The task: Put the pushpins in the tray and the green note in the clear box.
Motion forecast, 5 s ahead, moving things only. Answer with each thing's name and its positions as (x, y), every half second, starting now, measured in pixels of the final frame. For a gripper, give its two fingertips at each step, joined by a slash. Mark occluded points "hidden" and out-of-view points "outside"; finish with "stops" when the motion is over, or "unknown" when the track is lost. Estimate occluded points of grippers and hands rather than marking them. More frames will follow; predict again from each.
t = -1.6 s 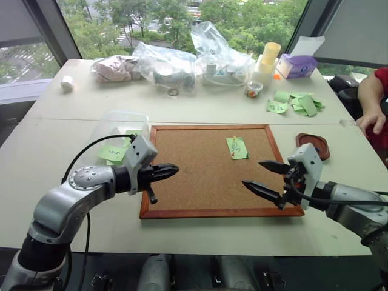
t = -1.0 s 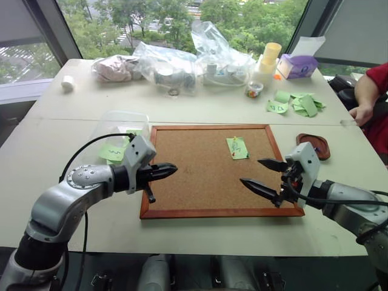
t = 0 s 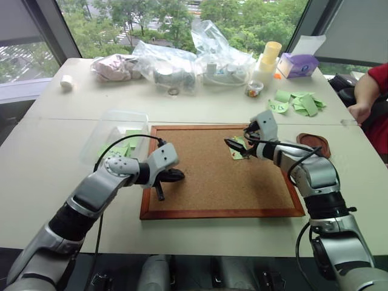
yellow pushpin: (235, 138) (237, 133) (239, 127) (241, 122) hidden (295, 144) hidden hidden (295, 142) hidden hidden
right gripper: (224, 139)/(243, 130) (230, 133)/(243, 126) (235, 127)/(242, 123) (250, 125)/(252, 124) (301, 141)/(303, 139) (300, 142)/(304, 138) (288, 137)/(305, 132) (258, 148)/(279, 140) (243, 155)/(254, 150) (246, 154)/(249, 152) (249, 155)/(250, 153)

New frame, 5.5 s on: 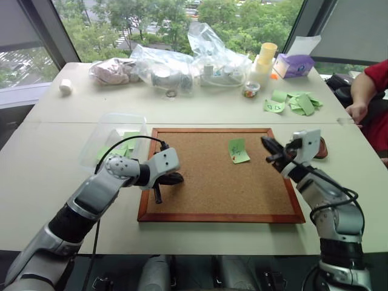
dark green pushpin: (263, 139) hidden hidden hidden hidden (291, 147) (288, 150) hidden (288, 150) stops
red pushpin: (233, 158) (233, 158) (233, 158) (233, 158) (233, 158) (233, 158) (233, 158) (233, 158) (233, 158) (232, 153) (234, 145)
green note: (238, 151) (238, 151) (238, 151) (238, 151) (238, 151) (238, 151) (238, 151) (238, 151) (238, 151) (238, 146) (242, 138)
left gripper: (183, 178)/(183, 180) (183, 178)/(183, 180) (184, 178)/(184, 180) (184, 178)/(184, 180) (184, 178)/(184, 180) (184, 178)/(184, 180) (183, 179)/(183, 181) (183, 179)/(183, 181) (183, 179)/(183, 181) (183, 179)/(183, 181) (187, 165)/(191, 171)
right gripper: (261, 138)/(263, 137) (302, 140)/(304, 138) (299, 137)/(304, 135) (309, 132)/(314, 129) (305, 135)/(310, 133) (291, 144)/(295, 139) (271, 146)/(281, 137) (232, 157)/(251, 145) (226, 160)/(238, 152) (229, 152)/(232, 150) (231, 145)/(233, 143)

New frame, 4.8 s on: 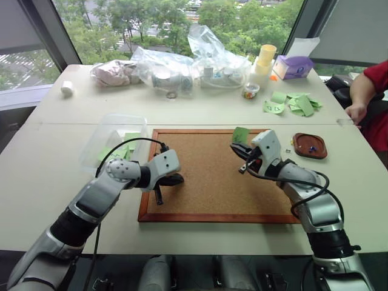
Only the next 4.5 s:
green note: (240, 139) (244, 137) (237, 137) (231, 137) (226, 139) (219, 140) (222, 139) (215, 134) (197, 125) (179, 116)
left gripper: (184, 179)/(184, 181) (192, 144)/(203, 157) (218, 129)/(227, 134) (235, 133)/(239, 135) (234, 136)/(235, 137) (226, 136)/(227, 137) (231, 134)/(231, 136) (224, 130)/(224, 131) (204, 120)/(204, 122) (184, 111)/(184, 113)
right gripper: (230, 145)/(232, 143) (233, 144)/(235, 142) (227, 146)/(228, 143) (222, 147)/(223, 144) (219, 145)/(222, 142) (259, 120)/(262, 117) (301, 124)/(305, 121) (301, 136)/(309, 131) (276, 132)/(291, 122) (252, 127)/(273, 113)

